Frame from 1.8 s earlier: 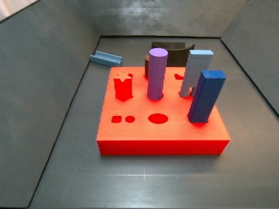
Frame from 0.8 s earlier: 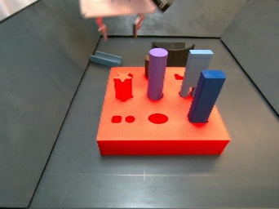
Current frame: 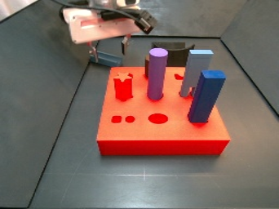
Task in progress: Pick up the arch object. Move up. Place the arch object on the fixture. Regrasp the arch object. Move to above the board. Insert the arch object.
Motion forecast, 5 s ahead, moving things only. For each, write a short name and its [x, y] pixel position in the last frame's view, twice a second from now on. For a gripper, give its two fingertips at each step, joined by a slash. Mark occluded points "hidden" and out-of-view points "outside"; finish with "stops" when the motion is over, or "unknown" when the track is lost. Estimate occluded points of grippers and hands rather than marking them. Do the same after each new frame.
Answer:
blue arch-shaped block: [106, 59] [107, 59] [108, 60] [109, 59] [109, 55] [107, 42] [105, 27] [105, 13] [111, 6] [125, 10] [138, 13]
gripper: [124, 55]/[100, 61] [122, 60]/[100, 67] [116, 62]/[106, 65] [116, 61]/[107, 65] [117, 59]/[107, 62] [115, 47]/[105, 50] [115, 33]/[104, 36] [113, 15]/[101, 18] [118, 9]/[105, 12] [133, 15]/[119, 16] [146, 18]/[133, 19]

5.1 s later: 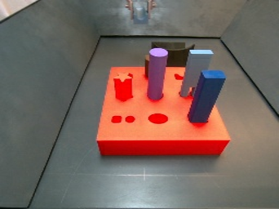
blue arch-shaped block: [140, 13] [153, 6] [163, 5] [169, 13] [174, 21] [173, 40] [172, 51] stops
gripper: [148, 18]/[135, 19] [162, 9]/[149, 10] [174, 5]/[160, 6] [185, 5]/[171, 6] [182, 23]/[170, 23] [180, 45]/[168, 45] [180, 49]/[168, 48] [190, 39]/[163, 39] [194, 19]/[165, 19] [201, 2]/outside [201, 2]/outside

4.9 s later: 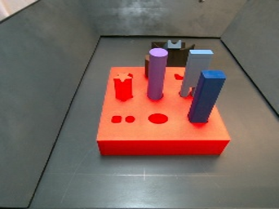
blue arch-shaped block: [172, 51] [172, 51] [172, 51] [172, 51] [172, 51] [172, 51] [172, 51] [172, 51] [172, 51] [173, 45] [177, 20]
gripper: [201, 2]/outside [199, 2]/outside [198, 0]/outside outside outside [192, 2]/[162, 1] [186, 25]/[159, 24] [184, 42]/[159, 42] [184, 47]/[159, 47] [179, 43]/[167, 43] [184, 22]/[172, 21]

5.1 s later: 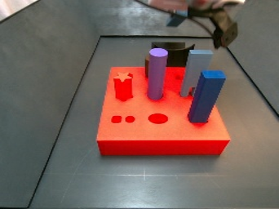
blue arch-shaped block: [178, 15] hidden hidden hidden hidden hidden hidden hidden [182, 32] [192, 42] [193, 52]
gripper: [185, 16]/[173, 16] outside outside outside outside outside outside [182, 11]/[162, 10] [193, 27]/[175, 26] [200, 42]/[184, 41] [203, 49]/[187, 49]

